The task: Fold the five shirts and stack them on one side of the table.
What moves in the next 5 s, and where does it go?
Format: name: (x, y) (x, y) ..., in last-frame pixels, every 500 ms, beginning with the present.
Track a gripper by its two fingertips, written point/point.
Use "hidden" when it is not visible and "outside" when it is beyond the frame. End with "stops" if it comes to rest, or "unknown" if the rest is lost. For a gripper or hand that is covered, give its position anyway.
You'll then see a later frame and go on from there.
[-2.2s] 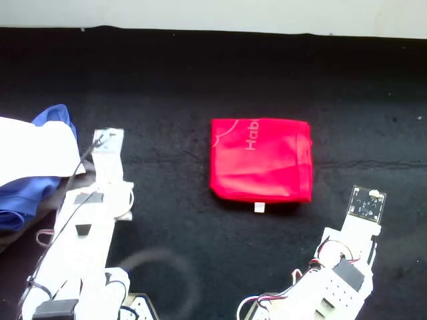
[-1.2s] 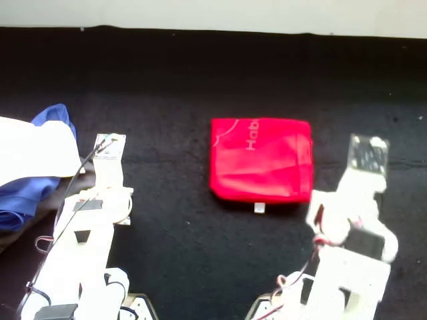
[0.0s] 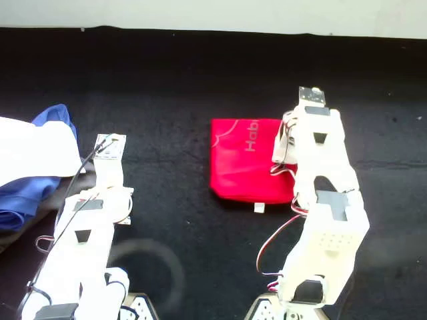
red folded shirt: (261, 160) (303, 146) (356, 126) (372, 123) stops
left gripper: (109, 190)/(116, 191) (109, 190)/(116, 191) (109, 190)/(116, 191) (109, 190)/(116, 191) (109, 190)/(116, 191) (109, 190)/(116, 191) (109, 190)/(116, 191) (109, 190)/(116, 191) (109, 190)/(116, 191) (109, 190)/(116, 191) (101, 183)/(108, 185)
right gripper: (292, 152)/(299, 152) (338, 134)/(344, 135) (390, 122)/(395, 124) (405, 123)/(411, 125) (409, 123)/(416, 125) (404, 123)/(420, 129) (406, 101)/(423, 107) (418, 102)/(426, 111) outside (307, 182)/(323, 182) (280, 209)/(291, 209)

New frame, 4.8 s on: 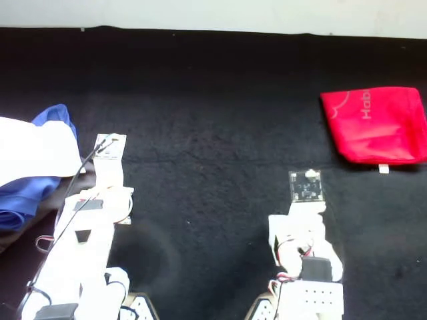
white printed shirt: (35, 150) (35, 150) (35, 150) (35, 150) (37, 149) (37, 147) (52, 145) (103, 161) (126, 171) (134, 175) (137, 175)
left gripper: (109, 190)/(116, 191) (89, 173)/(97, 174) (7, 164)/(20, 163) outside (1, 172)/(10, 168) (16, 151)/(20, 150) (78, 90)/(84, 91) (161, 70)/(167, 72) (192, 68)/(207, 75) (162, 80)/(184, 89) (103, 126)/(124, 134)
right gripper: (281, 216)/(294, 216) (278, 199)/(287, 199) (278, 198)/(286, 198) stops

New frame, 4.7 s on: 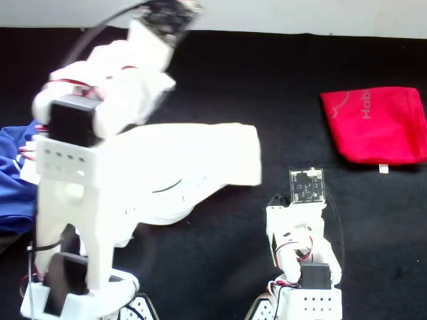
white printed shirt: (137, 175) (137, 175) (137, 175) (136, 175) (132, 177) (133, 179) (134, 179) (143, 176) (182, 165) (207, 157) (217, 153)
gray shirt: (51, 199) hidden (51, 199) (48, 200) (36, 207) (27, 215) stops
left gripper: (141, 85)/(164, 95) (78, 153)/(97, 159) (46, 199)/(66, 204) (39, 213)/(59, 215) outside outside outside outside (0, 163)/(13, 165) (48, 163)/(65, 164) (105, 173)/(116, 173)
right gripper: (278, 195)/(286, 195) (278, 195)/(286, 195) (273, 199)/(282, 198) (268, 186)/(278, 183) (213, 181)/(225, 172) (144, 178)/(155, 166) (106, 180)/(112, 173) (128, 148)/(132, 144) (222, 101)/(227, 100) (271, 88)/(276, 88) (289, 86)/(295, 86)

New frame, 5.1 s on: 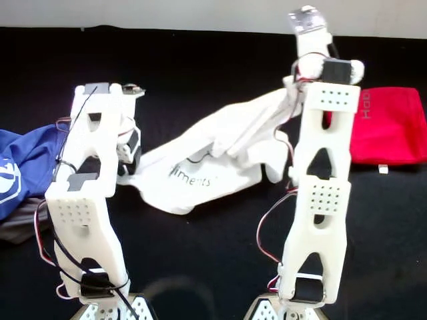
white printed shirt: (220, 153) (228, 150) (228, 150) (228, 150) (228, 150) (228, 149) (233, 121) (233, 121) (231, 158) (233, 178) (233, 179)
left gripper: (116, 175)/(127, 175) (111, 158)/(123, 160) (122, 160)/(133, 162) (128, 161)/(138, 162) (129, 159)/(136, 160) (130, 157)/(135, 158) (114, 102)/(119, 103) (102, 76)/(108, 78) (108, 107)/(114, 108) (121, 138)/(126, 140) (125, 148)/(130, 150)
right gripper: (293, 85)/(298, 85) (313, 85)/(318, 85) (313, 85)/(318, 85) (313, 85)/(318, 86) (313, 87)/(318, 88) (313, 89)/(318, 89) (337, 63)/(343, 64) (347, 77)/(353, 78) (332, 140)/(337, 141) (310, 176)/(317, 176) (288, 189)/(299, 186)

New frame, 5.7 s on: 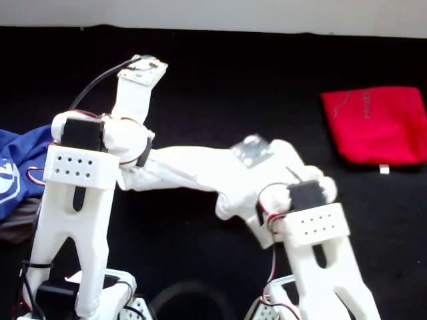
white printed shirt: (233, 179) (233, 179) (233, 179) (233, 181) (233, 183) (233, 182) (233, 181) (233, 181) (239, 161) (246, 141) (237, 157)
left gripper: (130, 162)/(135, 164) (130, 162)/(135, 164) (130, 162)/(135, 164) (130, 162)/(135, 164) (130, 162)/(135, 164) (131, 163)/(136, 165) (133, 171)/(138, 173) (135, 178)/(141, 180) (122, 151)/(129, 153) (109, 125)/(117, 125) (70, 133)/(81, 136)
right gripper: (258, 207)/(273, 199) (242, 221)/(258, 211) (250, 216)/(261, 211) (255, 218)/(263, 214) (243, 229)/(250, 224) (244, 224)/(249, 220) (254, 214)/(259, 211) (264, 205)/(269, 203) (312, 144)/(319, 142) (361, 82)/(368, 82) (397, 96)/(401, 97)

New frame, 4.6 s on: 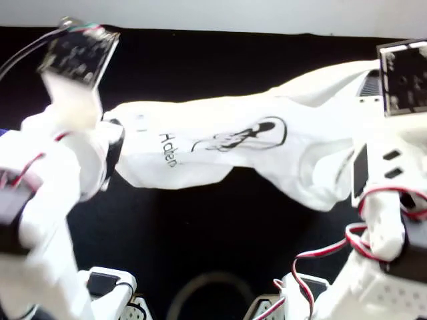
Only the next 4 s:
white printed shirt: (247, 137) (234, 161) (236, 195) (232, 172) (229, 159) (228, 161) (229, 164) (231, 169) (233, 174)
left gripper: (107, 119)/(115, 120) (61, 137)/(73, 140) (25, 158)/(39, 164) (67, 118)/(77, 121) (98, 96)/(106, 97) (115, 102)/(122, 103) (129, 111)/(135, 113) (132, 136)/(137, 138) (134, 160)/(139, 162)
right gripper: (371, 70)/(378, 70) (403, 103)/(407, 104) (426, 152)/(426, 154) (379, 92)/(383, 93) (342, 64)/(349, 64) (323, 83)/(328, 82) (306, 104)/(312, 103) (304, 133)/(309, 131) (301, 161)/(306, 159)

